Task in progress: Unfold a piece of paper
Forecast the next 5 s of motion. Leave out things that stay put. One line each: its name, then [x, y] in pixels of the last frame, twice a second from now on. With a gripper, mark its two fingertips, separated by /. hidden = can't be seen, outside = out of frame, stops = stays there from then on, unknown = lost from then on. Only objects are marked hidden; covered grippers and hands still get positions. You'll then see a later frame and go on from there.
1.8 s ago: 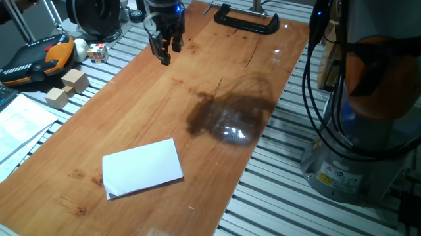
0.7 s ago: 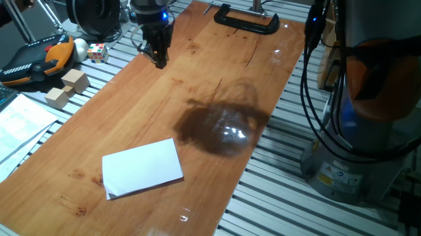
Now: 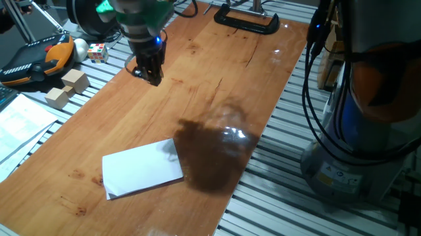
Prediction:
gripper: [155, 82]/[155, 82] [153, 93]/[153, 93] [152, 102]/[152, 102] [152, 104]/[152, 104] [152, 104]/[152, 104] [152, 104]/[152, 104] [151, 105]/[151, 104] [135, 115]/[135, 115] [126, 134]/[126, 134] [117, 154]/[117, 154] [115, 164]/[115, 164]

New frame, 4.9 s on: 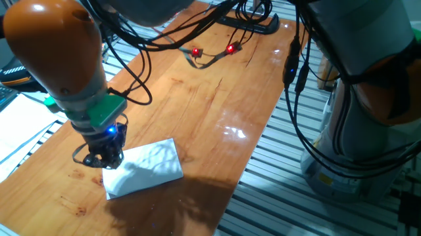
gripper: [115, 163]/[115, 162] [115, 168]/[115, 168] [115, 169]/[115, 169] [115, 169]/[115, 169] [115, 170]/[115, 169] [109, 177]/[114, 173] [106, 184]/[112, 177] [103, 191]/[111, 183] stops

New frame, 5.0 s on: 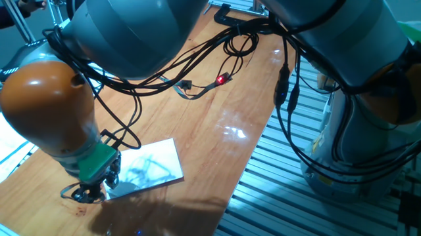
gripper: [103, 193]/[111, 184] [105, 192]/[111, 185] [108, 189]/[108, 188] [107, 187]/[107, 187] [105, 180]/[105, 180] [102, 174]/[102, 174] [101, 171]/[101, 171] [100, 168]/[100, 167] [100, 165]/[100, 165] stops

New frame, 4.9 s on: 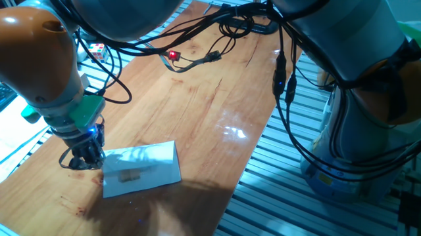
white sheet of paper: [140, 169] [140, 169] [140, 169] [140, 169] [139, 168] [139, 164] [139, 160] [139, 159] [139, 157] [139, 156] [139, 153]
gripper: [99, 162]/[99, 162] [98, 162]/[98, 162] [98, 163]/[98, 162] [98, 163]/[98, 163] [99, 159]/[99, 159] [100, 146]/[100, 146] [101, 140]/[101, 140] [100, 136]/[101, 136] [101, 133]/[101, 133] stops

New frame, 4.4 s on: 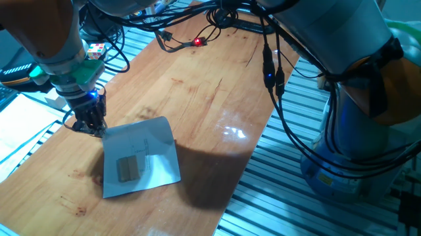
white sheet of paper: [139, 157] [139, 153] [139, 150] [139, 148] stops
gripper: [100, 133]/[101, 133] [99, 132]/[99, 132] [98, 130]/[100, 127] [98, 129]/[100, 125] [95, 131]/[102, 122] [93, 134]/[101, 123] [91, 132]/[99, 121] [90, 131]/[99, 120] [92, 128]/[100, 117] [97, 122]/[105, 111] [98, 121]/[107, 110]

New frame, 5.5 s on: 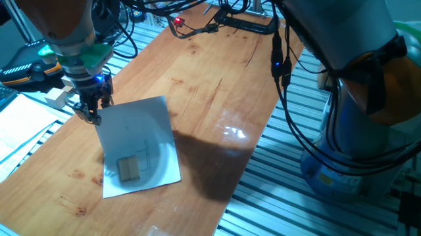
gripper: [98, 121]/[107, 110] [99, 121]/[106, 110] [100, 116]/[107, 106] [105, 108]/[111, 97] [106, 107]/[112, 97] [106, 121]/[110, 114] [109, 126]/[109, 126] [112, 133]/[112, 133] [113, 136]/[113, 136] stops

